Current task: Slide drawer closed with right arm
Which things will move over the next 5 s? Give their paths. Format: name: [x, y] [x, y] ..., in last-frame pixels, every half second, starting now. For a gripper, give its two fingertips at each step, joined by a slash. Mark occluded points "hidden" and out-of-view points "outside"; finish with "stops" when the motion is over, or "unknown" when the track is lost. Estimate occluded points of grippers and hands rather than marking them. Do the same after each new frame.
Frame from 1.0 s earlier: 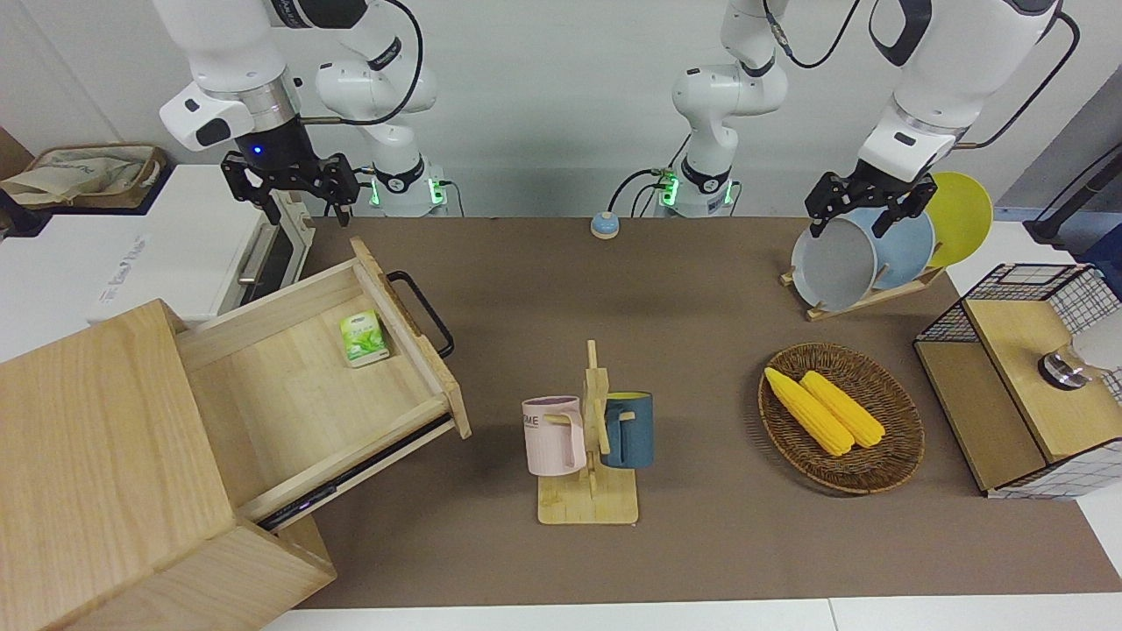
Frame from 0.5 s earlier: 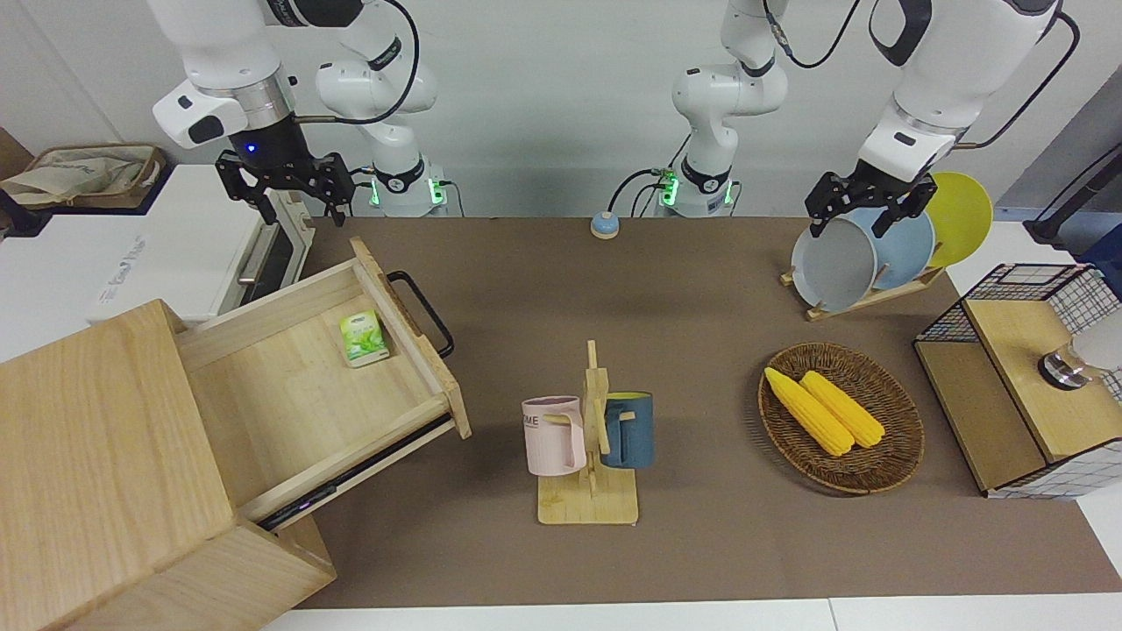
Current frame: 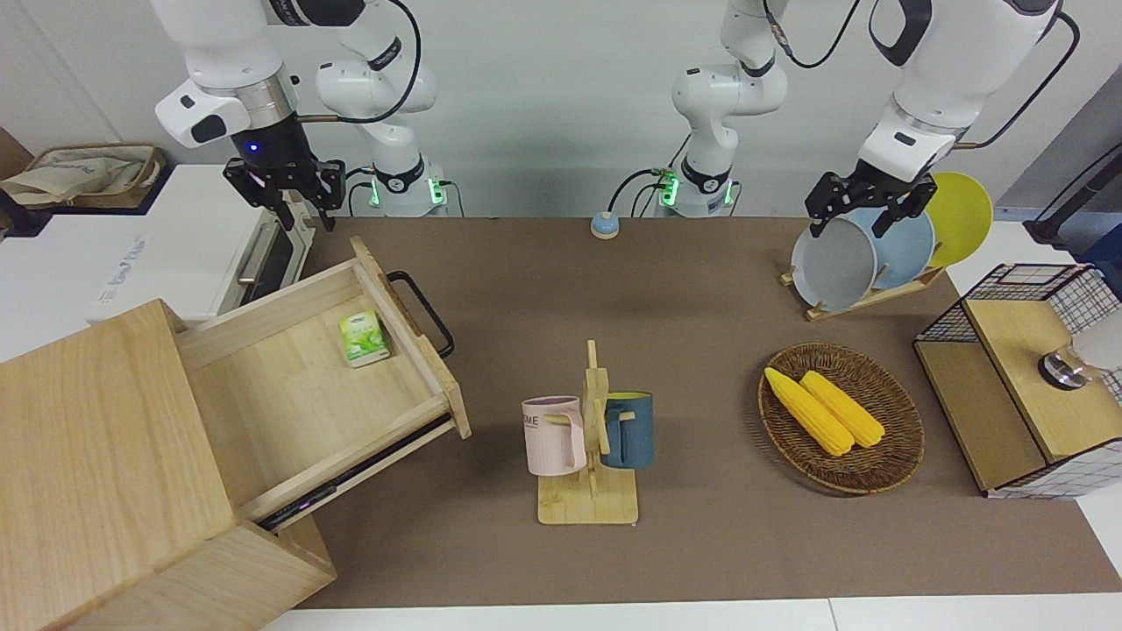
wooden drawer with black handle: [317, 380] [317, 380] [317, 380] [317, 380] [317, 380] [317, 380] [317, 380] [317, 380] [316, 381] [307, 385] [279, 400]
small green packet: [363, 338] [363, 338] [363, 338] [363, 338] [363, 338] [363, 338] [363, 338] [363, 338] [362, 339] [354, 343] [325, 356]
left gripper: [287, 228]/[330, 230] [307, 231]/[316, 231] [312, 229]/[319, 229] [331, 214]/[338, 214] [369, 209]/[376, 209] [425, 237]/[432, 236] [467, 267]/[474, 266] [471, 291]/[478, 288] [457, 317]/[464, 313] [435, 345]/[442, 342] [409, 362]/[416, 359]

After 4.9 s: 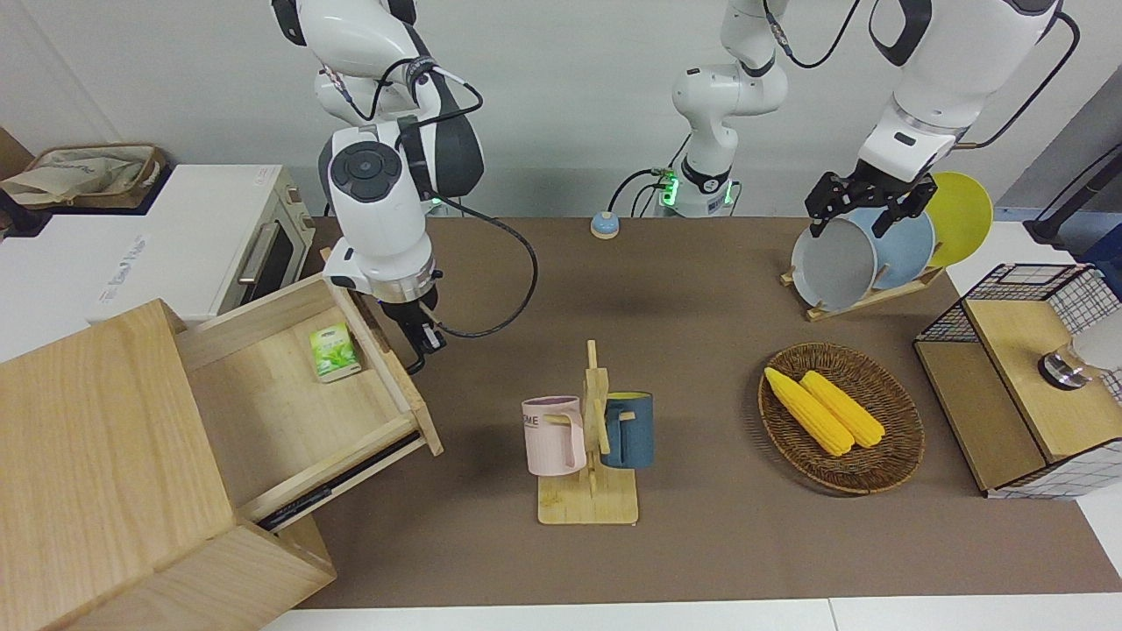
wooden drawer with black handle: [287, 396] [255, 412] [212, 434] [174, 454] [145, 468] [135, 473] stops
small green packet: [333, 352] [300, 368] [256, 389] [219, 408] hidden hidden hidden hidden hidden hidden hidden
left gripper: [417, 358]/[424, 354] [386, 374]/[393, 370] [343, 384]/[350, 380] [305, 391]/[312, 387] [277, 396]/[284, 392] [295, 392]/[302, 389] [339, 383]/[346, 381] [383, 374]/[390, 372] [408, 326]/[415, 324] [374, 291]/[381, 291] [322, 265]/[331, 265]

